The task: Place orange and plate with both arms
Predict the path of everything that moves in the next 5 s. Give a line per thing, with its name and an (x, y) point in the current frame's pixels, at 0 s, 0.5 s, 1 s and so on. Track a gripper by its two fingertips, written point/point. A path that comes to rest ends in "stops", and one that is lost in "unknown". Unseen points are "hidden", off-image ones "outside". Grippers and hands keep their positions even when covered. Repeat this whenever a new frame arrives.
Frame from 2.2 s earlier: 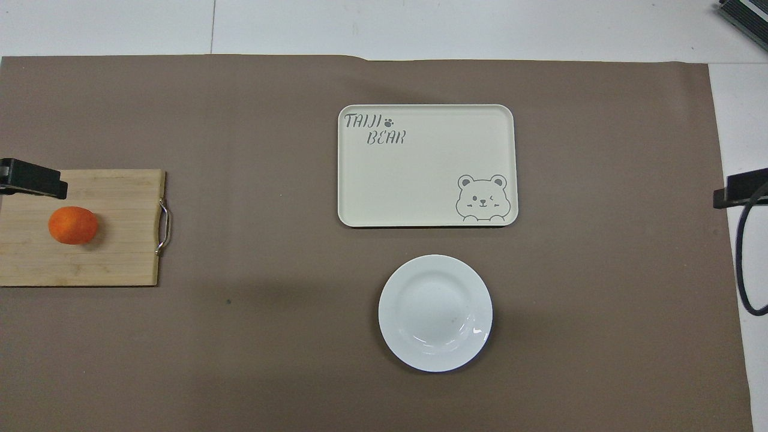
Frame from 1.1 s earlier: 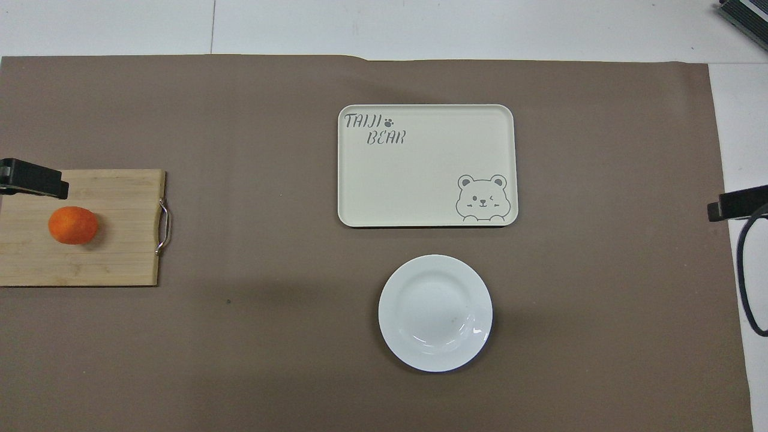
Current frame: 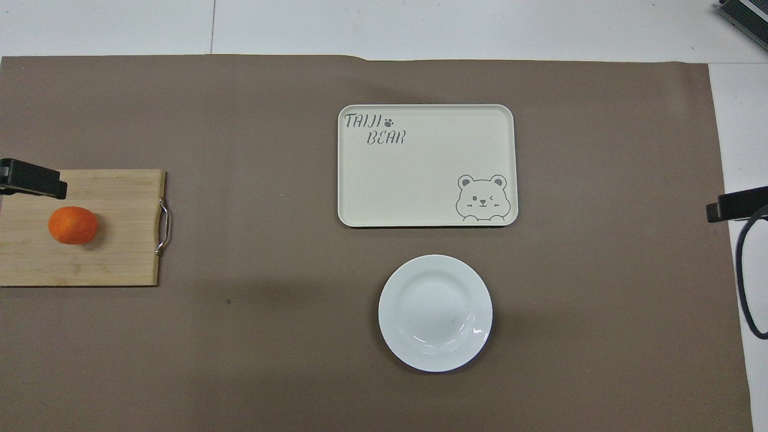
robot's left gripper: (57, 190)/outside (57, 188)/outside (54, 181)/outside (49, 184)/outside (57, 197)/(2, 197) (83, 208)/(35, 208) (96, 214)/(52, 212) (93, 217)/(48, 215) (95, 220)/(51, 219) (97, 225)/(53, 223) (94, 224)/(60, 223)

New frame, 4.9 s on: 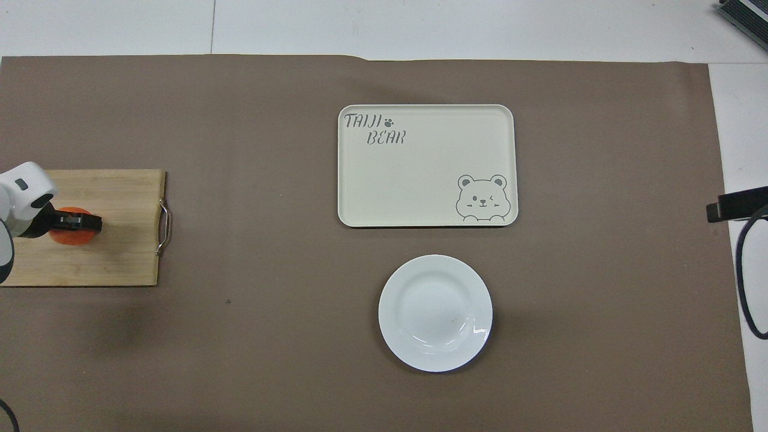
orange: (73, 226) (77, 211) (172, 200) (278, 226) (360, 249) (409, 275) (431, 288) stops
robot's left gripper: (95, 225)/(60, 224) (100, 212)/(64, 209) (197, 201)/(161, 192) (303, 225)/(266, 216) (381, 242)/(345, 240) (425, 268)/(390, 269) (451, 283)/(413, 286) (454, 285)/(411, 289) (403, 270)/(354, 277) (283, 207)/(234, 211) (200, 180)/(140, 177)
robot's right gripper: outside/(715, 212) outside/(715, 212) outside/(715, 212) outside/(715, 212) outside/(715, 212) outside/(715, 212) outside/(715, 212) outside/(715, 212) outside/(714, 216) outside/(698, 224) (626, 252)/(581, 251)

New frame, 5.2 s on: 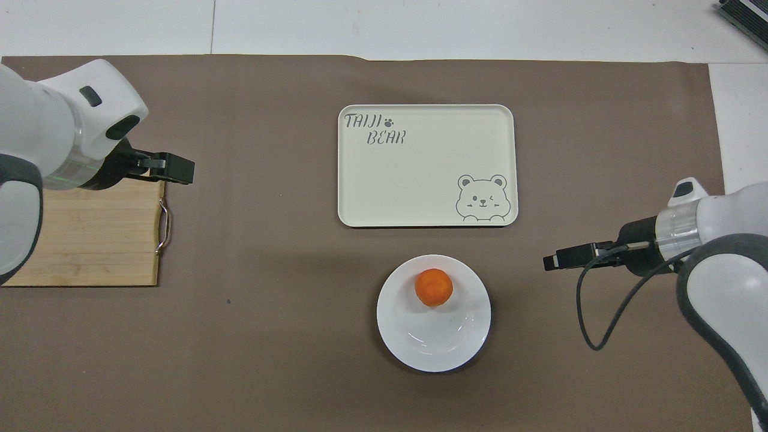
orange: (433, 287) (433, 287) (433, 287) (433, 287) (433, 287) (427, 286) (420, 280) (415, 248) (423, 193) (426, 146) (426, 138)
white round plate: (433, 313) (433, 313) (433, 313) (433, 313) (433, 313) (429, 312) (422, 306) (413, 275) (419, 220) (422, 173) (424, 163)
robot's left gripper: (184, 175)/(120, 170) (173, 179)/(108, 173) (172, 179)/(108, 173) (171, 178)/(107, 173) (172, 179)/(107, 173) (168, 180)/(105, 177) (168, 185)/(105, 182) (156, 182)/(93, 182) (150, 181)/(87, 182) stops
robot's right gripper: (593, 259)/(554, 260) (540, 279)/(511, 282) (516, 292)/(491, 297) (494, 306)/(471, 310) (486, 314)/(467, 316) (473, 317)/(470, 317) (466, 313)/(465, 313) (456, 289)/(455, 289) (461, 241)/(460, 240) (463, 179)/(462, 178) (464, 175)/(462, 174)

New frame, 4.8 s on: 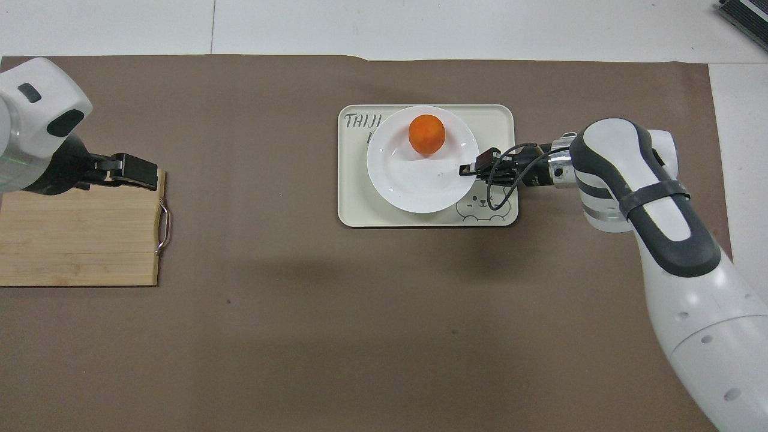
robot's right gripper: (463, 172)/(461, 171) (465, 178)/(464, 177) (474, 184)/(466, 179) (529, 170)/(498, 166) (599, 155)/(554, 157) (692, 179)/(636, 170) outside/(707, 198) outside/(724, 208) outside/(710, 218) stops

